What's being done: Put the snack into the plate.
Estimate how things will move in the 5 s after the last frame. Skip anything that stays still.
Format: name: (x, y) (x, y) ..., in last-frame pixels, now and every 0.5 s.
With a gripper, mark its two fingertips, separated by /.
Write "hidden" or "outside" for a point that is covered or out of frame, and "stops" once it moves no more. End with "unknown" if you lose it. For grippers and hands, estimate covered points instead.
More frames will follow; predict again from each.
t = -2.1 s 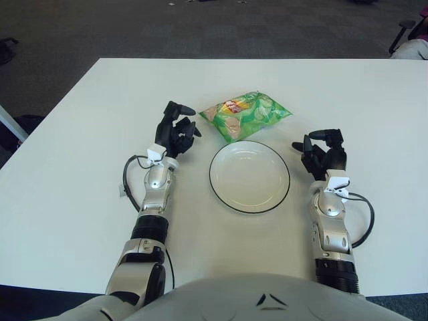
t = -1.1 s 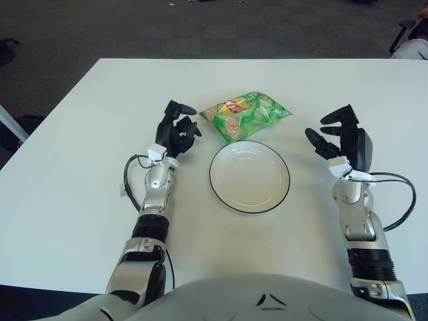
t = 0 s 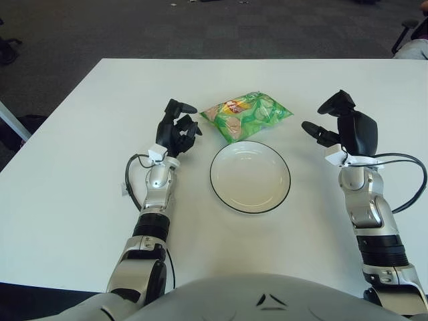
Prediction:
left gripper: (197, 122)/(197, 111) (197, 122)/(197, 111) (197, 122)/(197, 110) (196, 120)/(196, 109) (195, 120)/(195, 108) (195, 119)/(195, 108) (195, 119)/(195, 108) (194, 119)/(194, 108) (193, 117)/(193, 107) (193, 116)/(193, 106) (187, 114)/(188, 105)

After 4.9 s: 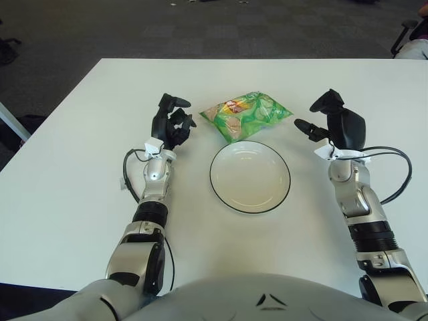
left gripper: (191, 115)/(190, 105) (181, 111)/(185, 103) (188, 108)/(186, 92) (198, 109)/(197, 77) (206, 114)/(217, 66) (201, 125)/(221, 79) (195, 135)/(224, 91) (195, 142)/(225, 101) (207, 147)/(230, 108) (214, 147)/(232, 104) (221, 146)/(234, 101)

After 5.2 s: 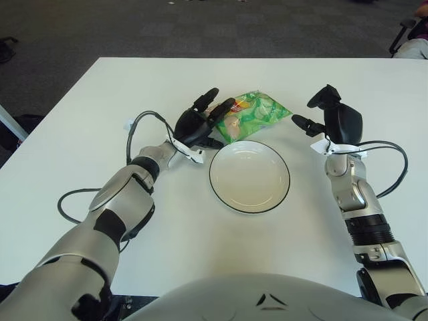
green chip bag: (245, 115) (246, 115) (247, 115) (248, 114) (250, 114) (250, 114) (245, 116) (242, 118) (248, 116) (251, 124) (250, 139)
left gripper: (223, 146)/(234, 100) (226, 146)/(237, 102) (229, 145)/(240, 104) (232, 144)/(243, 107) (235, 140)/(242, 113) (235, 138)/(242, 116) (230, 137)/(238, 115) (224, 133)/(233, 113) (226, 129)/(234, 110) (224, 136)/(234, 117) (222, 149)/(232, 131)

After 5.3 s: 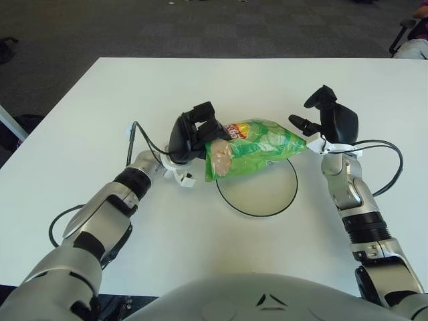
green chip bag: (250, 148) (253, 156) (259, 162) (263, 161) (263, 158) (260, 150) (261, 139) (258, 152) stops
white plate with dark rim: (257, 179) (257, 179) (257, 179) (257, 178) (257, 177) (255, 169) (253, 160) stops
left gripper: (220, 156)/(231, 139) (222, 167)/(234, 151) (224, 172)/(237, 157) (219, 176)/(240, 153) (204, 184)/(240, 147) (204, 178)/(241, 136) (219, 145)/(245, 113) (214, 92)/(203, 70) (177, 94)/(156, 74) stops
right gripper: (289, 118)/(304, 106) (289, 117)/(304, 106) (289, 117)/(304, 106) (289, 116)/(304, 105) (288, 114)/(304, 103) (288, 114)/(304, 103) (288, 114)/(303, 103) (288, 114)/(303, 103) (284, 110)/(300, 98) stops

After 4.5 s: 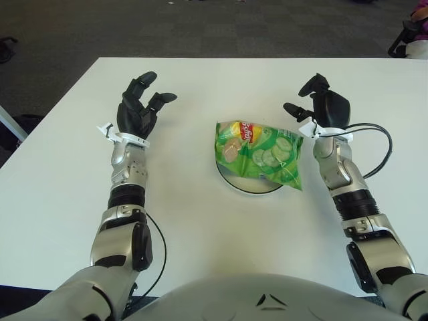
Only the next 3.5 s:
left gripper: (176, 97)/(156, 74) (177, 95)/(158, 73) (178, 94)/(160, 73) (172, 87)/(166, 68) (162, 80)/(174, 61) (156, 81)/(172, 57) (152, 84)/(167, 55) (163, 91)/(173, 62)

